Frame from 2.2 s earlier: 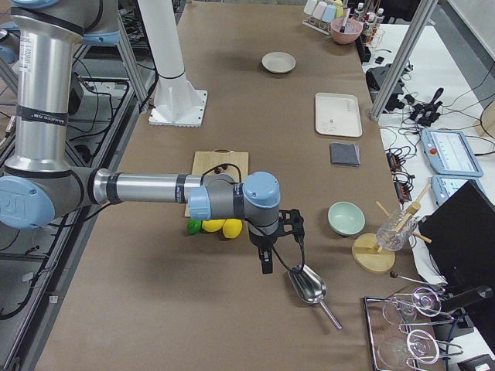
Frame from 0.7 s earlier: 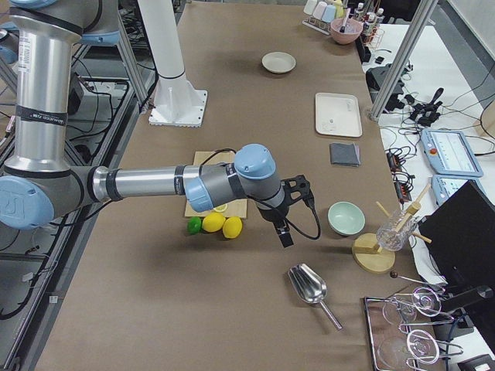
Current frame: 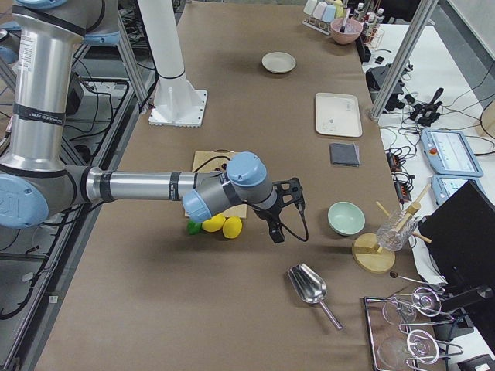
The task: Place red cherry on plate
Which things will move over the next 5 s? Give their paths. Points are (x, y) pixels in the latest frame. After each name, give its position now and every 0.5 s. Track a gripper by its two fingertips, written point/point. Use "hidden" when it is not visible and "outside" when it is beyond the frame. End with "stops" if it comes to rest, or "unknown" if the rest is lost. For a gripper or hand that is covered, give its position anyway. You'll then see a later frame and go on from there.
round cream plate: (278, 63) (278, 63) (278, 63) (278, 63) (278, 63) (280, 73) (282, 83) (280, 93) (276, 101) (272, 110) (272, 110)
robot's left gripper: outside (282, 19)/(279, 24) (278, 44)/(277, 47) (279, 52)/(279, 54) (278, 55)/(278, 56) (281, 58)/(281, 58) (282, 71)/(282, 71) (276, 91)/(276, 91) (270, 97)/(270, 97) (275, 79)/(277, 82) (287, 28)/(286, 33)
robot's right gripper: (277, 212)/(282, 238) (283, 191)/(285, 213) (282, 179)/(284, 200) (282, 179)/(283, 199) (282, 179)/(283, 199) (282, 179)/(283, 199) (282, 178)/(283, 199) (282, 178)/(283, 199) (282, 177)/(283, 198) (277, 165)/(276, 185) (260, 160)/(257, 178)

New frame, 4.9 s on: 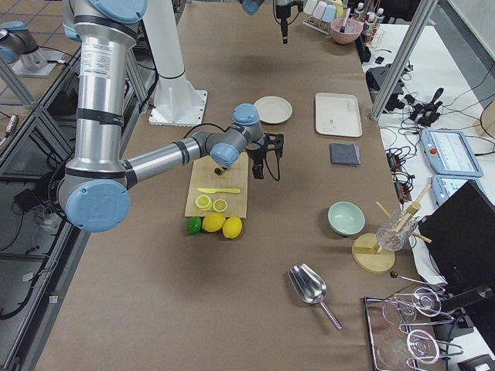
pair of dark red cherries: (221, 169) (221, 169) (221, 169) (221, 169) (221, 169) (221, 169) (221, 169) (221, 169) (223, 166) (230, 153) (237, 140)
robot's left gripper: (284, 39)/(284, 44) outside/(288, 2) outside outside outside stops
robot's right gripper: (264, 160)/(262, 178) (244, 160)/(242, 177) (229, 159)/(229, 175) (226, 161)/(233, 172) (227, 160)/(236, 170) (222, 159)/(231, 168) (223, 163)/(231, 170) (224, 165)/(231, 171) (228, 166)/(230, 168) (233, 160)/(236, 162) (243, 138)/(245, 141)

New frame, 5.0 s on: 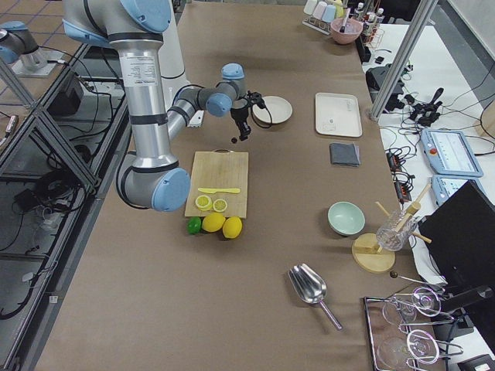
pair of dark red cherries: (237, 139) (250, 118) (262, 102) (264, 105) (266, 108) stops
robot's right gripper: (244, 136)/(246, 139) (255, 117)/(256, 120) (267, 103)/(267, 106) (275, 99)/(273, 105) (280, 96)/(278, 108) (282, 113)/(284, 127) (282, 165)/(290, 182) (253, 229)/(260, 253) (247, 253)/(251, 279) (252, 251)/(257, 277) (254, 248)/(260, 274)

